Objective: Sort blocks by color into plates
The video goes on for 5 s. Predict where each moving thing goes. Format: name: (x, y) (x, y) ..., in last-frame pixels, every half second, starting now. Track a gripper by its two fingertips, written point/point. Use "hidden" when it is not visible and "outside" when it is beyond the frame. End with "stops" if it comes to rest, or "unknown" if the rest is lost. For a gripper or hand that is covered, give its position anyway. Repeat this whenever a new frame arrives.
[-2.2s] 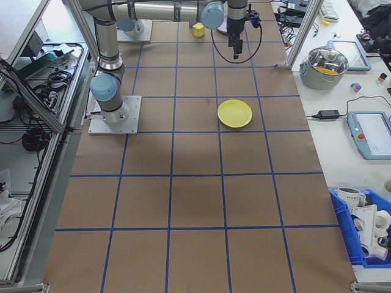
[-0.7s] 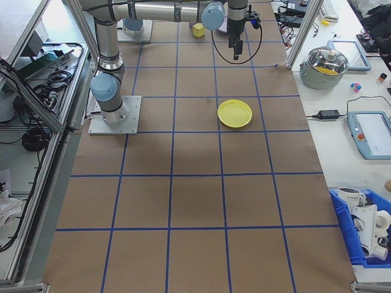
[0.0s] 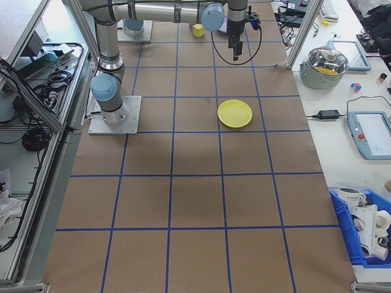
robot's left gripper: (197, 6)/(197, 14) (196, 10)/(197, 17) (194, 14)/(195, 21) (192, 21)/(192, 25) (193, 23)/(193, 23) (196, 17)/(196, 17) (213, 7)/(213, 7) (226, 13)/(226, 15) (227, 12)/(227, 18) (226, 12)/(228, 19) (226, 5)/(229, 12)

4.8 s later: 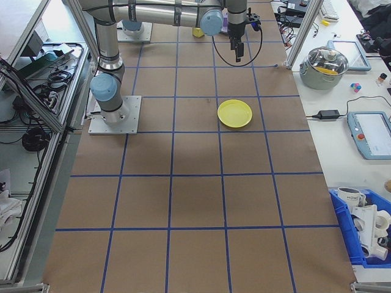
yellow block: (199, 30) (199, 30) (199, 30) (199, 30) (199, 30) (199, 30) (199, 30) (199, 30) (200, 31) (200, 32) (199, 40)
robot's left gripper: (227, 8)/(229, 14) (215, 10)/(221, 16) (199, 18)/(206, 24) (194, 22)/(201, 28) (194, 22)/(201, 29) (194, 21)/(201, 28) (197, 25)/(203, 30) (198, 27)/(201, 30) (199, 29)/(199, 29) (202, 27)/(202, 27) (200, 38)/(200, 38)

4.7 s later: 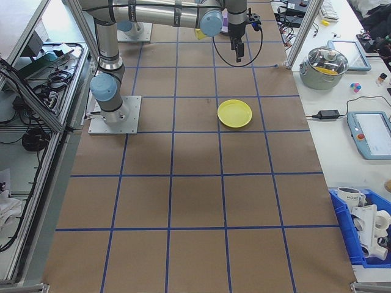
yellow block: (200, 32) (199, 45) (197, 58) (195, 70) stops
robot's left gripper: (203, 30)/(203, 30) (198, 44)/(198, 44) (197, 57)/(197, 58) (197, 62)/(198, 70) (198, 62)/(199, 70) (205, 46)/(206, 54) (213, 8)/(214, 16) outside outside outside outside
robot's right gripper: (234, 50)/(239, 61) (233, 51)/(237, 62) (230, 56)/(234, 68) (229, 59)/(233, 71) (229, 59)/(233, 71) (229, 59)/(232, 71) (227, 57)/(231, 69) (220, 55)/(221, 68) (207, 59)/(206, 70) (202, 59)/(202, 70) (202, 62)/(202, 72)

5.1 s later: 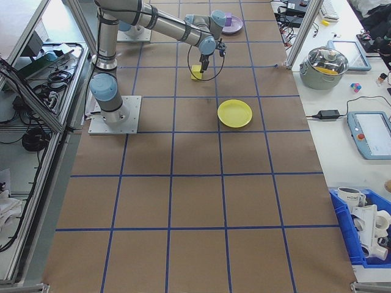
yellow block: (197, 72) (197, 72) (200, 70) (206, 65) (222, 70) (234, 83) (237, 94) (239, 102) stops
robot's right gripper: (202, 62)/(202, 72) (199, 66)/(200, 76) (199, 73)/(199, 73) (204, 67)/(204, 67) (226, 69)/(226, 69) (241, 87)/(241, 87) (238, 91)/(242, 103) (240, 94)/(246, 106) (240, 90)/(245, 102) (232, 70)/(233, 82) (223, 57)/(222, 70)

